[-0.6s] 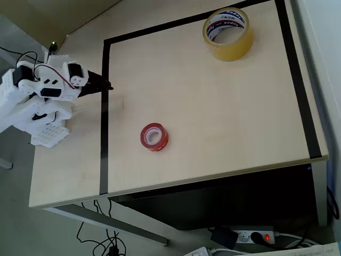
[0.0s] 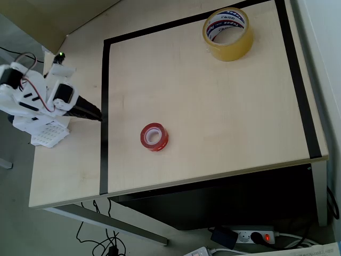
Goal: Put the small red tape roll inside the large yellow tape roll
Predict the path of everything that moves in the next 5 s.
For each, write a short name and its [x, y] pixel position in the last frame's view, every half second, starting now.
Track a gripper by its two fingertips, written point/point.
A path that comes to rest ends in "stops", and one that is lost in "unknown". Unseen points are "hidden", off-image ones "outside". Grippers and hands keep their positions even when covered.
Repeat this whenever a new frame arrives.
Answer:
small red tape roll: [155, 137] [155, 137] [155, 137] [155, 137] [154, 137] [153, 136] [148, 136] [158, 121] [179, 89] [202, 50] [215, 19]
gripper: [103, 117]/[103, 116] [116, 125]/[124, 121] [152, 132]/[163, 129] [159, 129]/[170, 125] [154, 129]/[166, 126] [154, 137]/[166, 135] [157, 138]/[161, 137] [166, 130]/[170, 129] [189, 80]/[191, 77] [217, 58]/[219, 54] [221, 2]/outside

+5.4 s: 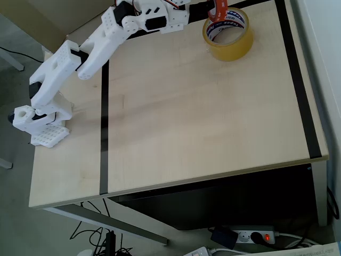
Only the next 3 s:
small red tape roll: [217, 7] [216, 28] [224, 39] stops
gripper: outside [224, 21]/[225, 16] [220, 30]/[225, 20] [193, 61]/[193, 61] [127, 65]/[127, 65] [118, 78]/[118, 78] [113, 102]/[113, 102]

